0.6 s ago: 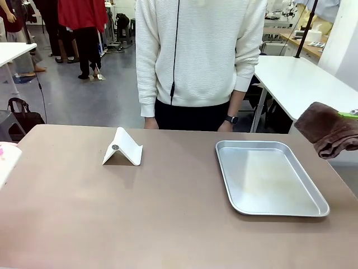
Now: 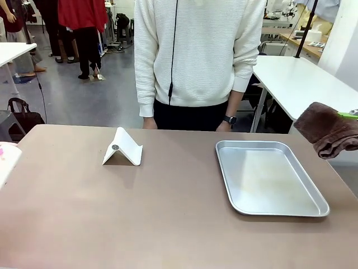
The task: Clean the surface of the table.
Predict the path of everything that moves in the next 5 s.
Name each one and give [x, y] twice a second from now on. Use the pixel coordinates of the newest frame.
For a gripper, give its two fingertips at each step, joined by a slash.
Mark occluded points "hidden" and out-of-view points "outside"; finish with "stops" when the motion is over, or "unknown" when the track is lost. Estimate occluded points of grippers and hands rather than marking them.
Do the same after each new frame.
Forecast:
pink lint roller with black handle: [2, 161] [2, 160] [4, 151] [27, 116] [92, 117] [121, 127] [126, 127] [131, 128] [133, 129] [132, 132] [132, 137]
rolled brown towel: [328, 129] [328, 129] [322, 124] [283, 107] [210, 129] [193, 163] [193, 160] [193, 157] [187, 162] [184, 166] [184, 167]
robot's left gripper: outside outside outside outside [75, 103]/[71, 108] [113, 112]/[108, 116] [115, 112]/[110, 116] [120, 114]/[115, 117] [126, 115]/[121, 118] [125, 122]/[120, 124] [126, 124]/[121, 126]
robot's right gripper: [337, 120]/[339, 117] [337, 120]/[339, 117] [337, 118]/[338, 115] [294, 89]/[295, 85] [205, 120]/[204, 118] [194, 158]/[193, 156] [197, 147]/[196, 145] [196, 146]/[195, 145] [185, 159]/[184, 157] [183, 163]/[181, 162] [183, 164]/[182, 163]

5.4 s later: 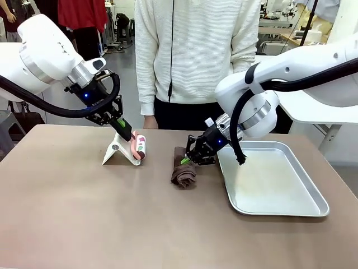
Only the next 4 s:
robot's left gripper: [124, 127]/[119, 129] [129, 123]/[110, 132] [127, 124]/[110, 132] [121, 117]/[99, 127] [96, 112]/[79, 128] [29, 121]/[33, 145] [10, 115]/[24, 142] stops
robot's right gripper: [184, 166]/[182, 164] [190, 170]/[178, 159] [194, 171]/[178, 156] [198, 169]/[181, 154] [225, 154]/[209, 137] [272, 149]/[270, 122] [295, 153]/[299, 124] [293, 155]/[297, 126] [294, 155]/[297, 127]

